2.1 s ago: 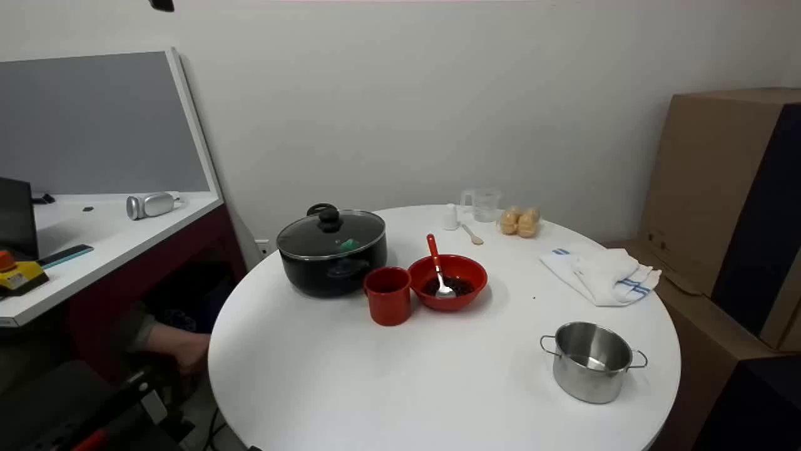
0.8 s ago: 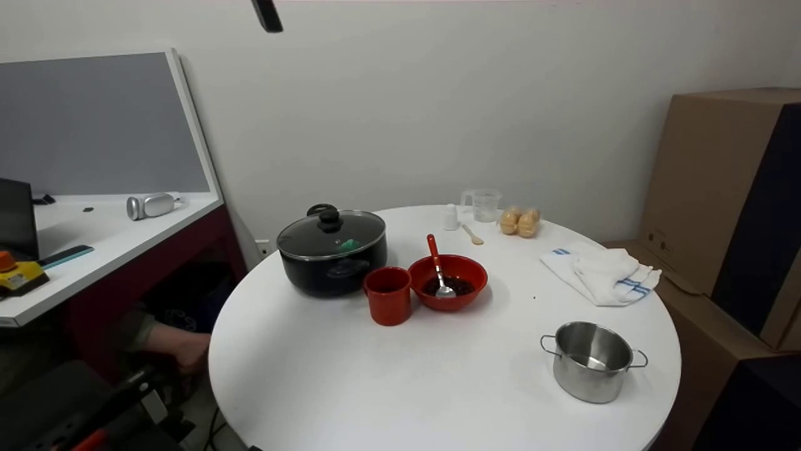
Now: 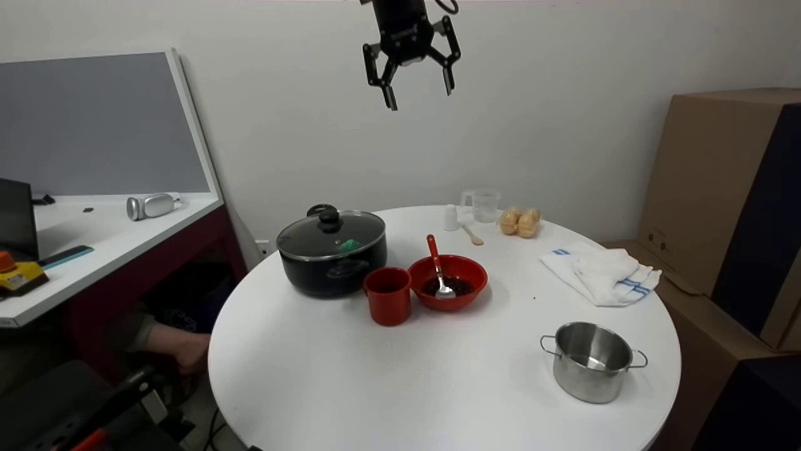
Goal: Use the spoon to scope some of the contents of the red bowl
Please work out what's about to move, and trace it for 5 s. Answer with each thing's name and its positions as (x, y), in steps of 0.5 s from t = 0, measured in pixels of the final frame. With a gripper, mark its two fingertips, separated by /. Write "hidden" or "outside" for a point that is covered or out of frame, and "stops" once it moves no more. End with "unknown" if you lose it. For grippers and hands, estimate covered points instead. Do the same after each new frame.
gripper: (450, 94)/(399, 110) (453, 99)/(402, 114) (449, 103)/(398, 118) (451, 137)/(406, 150) (448, 196)/(410, 206) (449, 210)/(416, 220) (454, 201)/(419, 212) (454, 208)/(418, 220) (457, 225)/(422, 238) (438, 249)/(404, 258) (437, 250)/(404, 259)

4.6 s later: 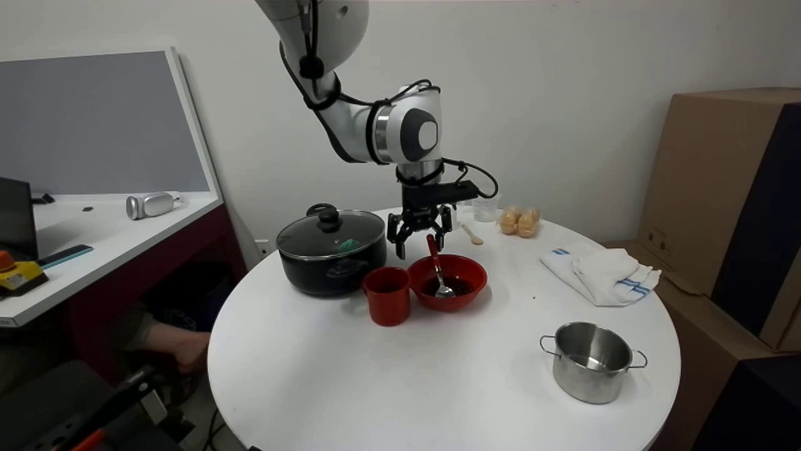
red-handled metal spoon: (439, 268) (439, 268) (439, 268) (439, 268) (440, 267) (443, 257) (440, 251) (421, 255) (407, 258) stops
red bowl: (447, 282) (447, 282) (446, 281) (446, 281) (445, 280) (443, 278) (440, 277) stops
dark beans: (447, 287) (447, 287) (446, 286) (446, 286) (445, 285) (443, 283) (442, 282) stops
gripper: (437, 251)/(403, 259) (438, 249)/(405, 257) (442, 243)/(412, 250) (435, 244)/(424, 247) (427, 245)/(420, 246) (431, 229)/(424, 231) (425, 220)/(419, 221) (398, 227)/(393, 228) (388, 228)/(384, 230) (380, 228)/(377, 230) (386, 230)/(384, 233)

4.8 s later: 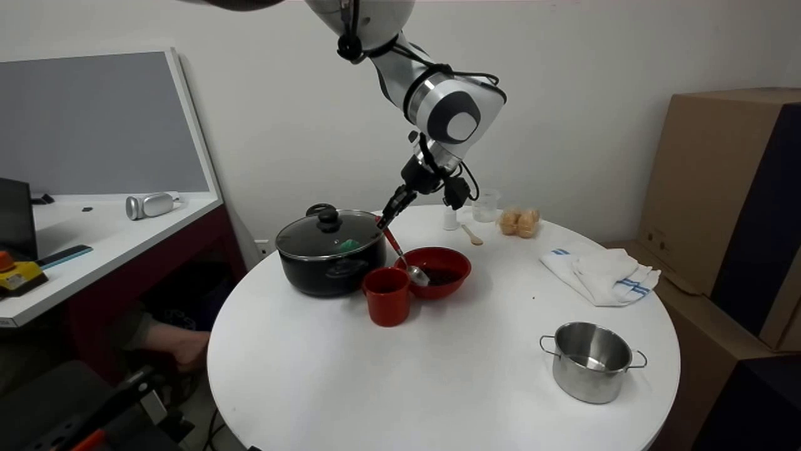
red-handled metal spoon: (403, 256) (418, 261) (432, 267) (446, 274) (455, 284) (450, 284) (447, 281) (453, 256) (459, 235) (454, 236) (453, 228)
red bowl: (432, 273) (444, 277) (456, 282) (468, 287) (479, 293) stops
dark beans: (433, 277) (445, 282) (456, 286) (468, 292) (479, 299) stops
gripper: (381, 229)/(378, 231) (394, 236)/(392, 239) (407, 239)/(404, 242) (425, 259)/(422, 262) (430, 267)/(427, 269) (425, 269)/(421, 269) (420, 262)/(416, 263) (427, 246)/(422, 246) (429, 220)/(424, 220) (424, 223)/(419, 223) (425, 210)/(420, 210)

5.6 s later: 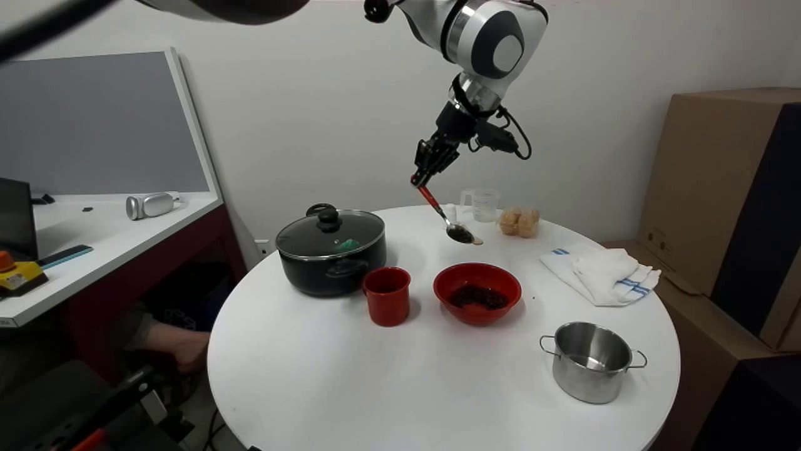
red-handled metal spoon: (442, 213) (440, 198) (440, 185) (450, 188) (454, 208) (432, 225) (425, 238) (455, 236) (479, 240) (479, 262) (464, 279)
gripper: (419, 190)/(414, 190) (419, 172)/(415, 172) (423, 154)/(419, 153) (438, 151)/(434, 150) (432, 181)/(427, 181) (394, 216)/(388, 216) (407, 209)/(401, 208) (421, 201)/(415, 200) (452, 217)/(447, 218) (454, 236)/(449, 237) (438, 250)/(431, 251)

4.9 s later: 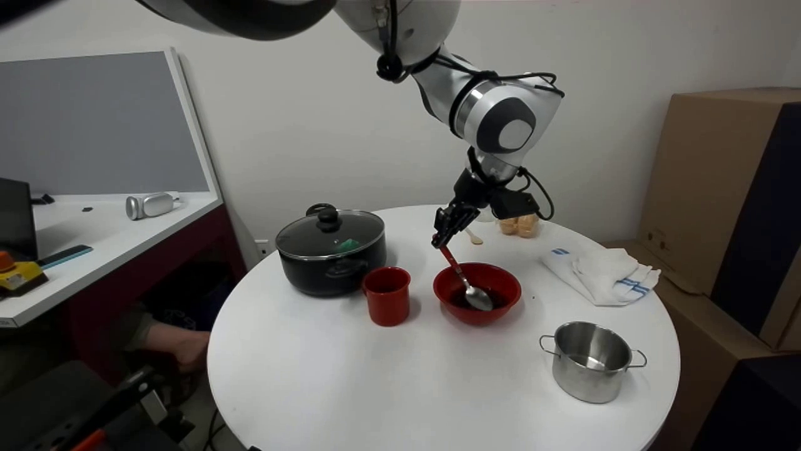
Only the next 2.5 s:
gripper: (440, 248)/(435, 249) (440, 248)/(425, 252) (449, 217)/(420, 214) (426, 165)/(386, 157) (417, 156)/(370, 144) unknown

